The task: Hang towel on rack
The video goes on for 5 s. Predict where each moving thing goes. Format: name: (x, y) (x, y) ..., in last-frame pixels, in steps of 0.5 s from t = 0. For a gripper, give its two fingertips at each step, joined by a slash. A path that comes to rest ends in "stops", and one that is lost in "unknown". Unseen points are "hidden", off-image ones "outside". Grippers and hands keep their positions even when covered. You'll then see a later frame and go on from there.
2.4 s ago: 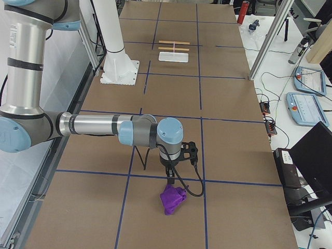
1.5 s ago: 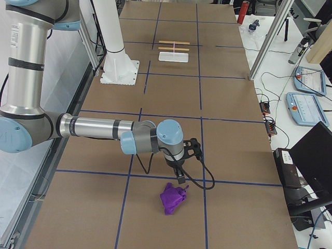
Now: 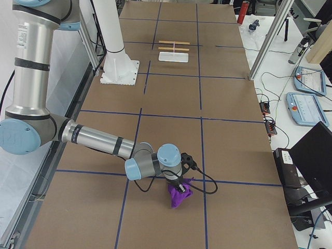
purple towel: (179, 193) (193, 159) (206, 126) (214, 96) (202, 78) (190, 60) (188, 56) (187, 53) stops
robot's left gripper: outside outside outside outside/(200, 0) (198, 13)/(198, 15) (192, 27)/(198, 28) (188, 40)/(194, 41) (186, 42)/(191, 42) (187, 43)/(190, 43) stops
robot's right gripper: (177, 186)/(178, 187) (199, 159)/(200, 160) (215, 123)/(216, 124) (213, 86)/(214, 87) (198, 66)/(199, 67) (186, 54)/(186, 55) (182, 48)/(183, 48) (182, 47)/(183, 48) (181, 47)/(182, 47) stops

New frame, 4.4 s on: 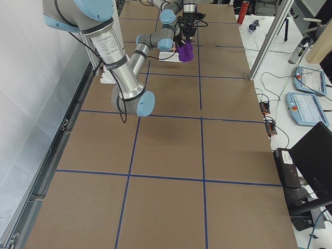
purple towel: (185, 51) (185, 52) hidden hidden hidden hidden (178, 42) (179, 44) (179, 45) stops
robot's left gripper: (187, 43)/(190, 43) (188, 43)/(188, 43) (188, 42)/(188, 42) (185, 39)/(185, 39) (180, 36)/(180, 36) (179, 35)/(179, 35) (182, 34)/(182, 34) (182, 33)/(183, 34) (184, 27)/(185, 30) (191, 11)/(188, 16) outside
robot's right gripper: (180, 46)/(181, 46) (180, 46)/(180, 46) (176, 48)/(181, 52) (179, 57)/(187, 66) (185, 75)/(193, 84) (187, 88)/(196, 96) (188, 89)/(197, 98) (188, 90)/(198, 99) (190, 103)/(199, 114) (188, 138)/(197, 153) (178, 158)/(184, 175)

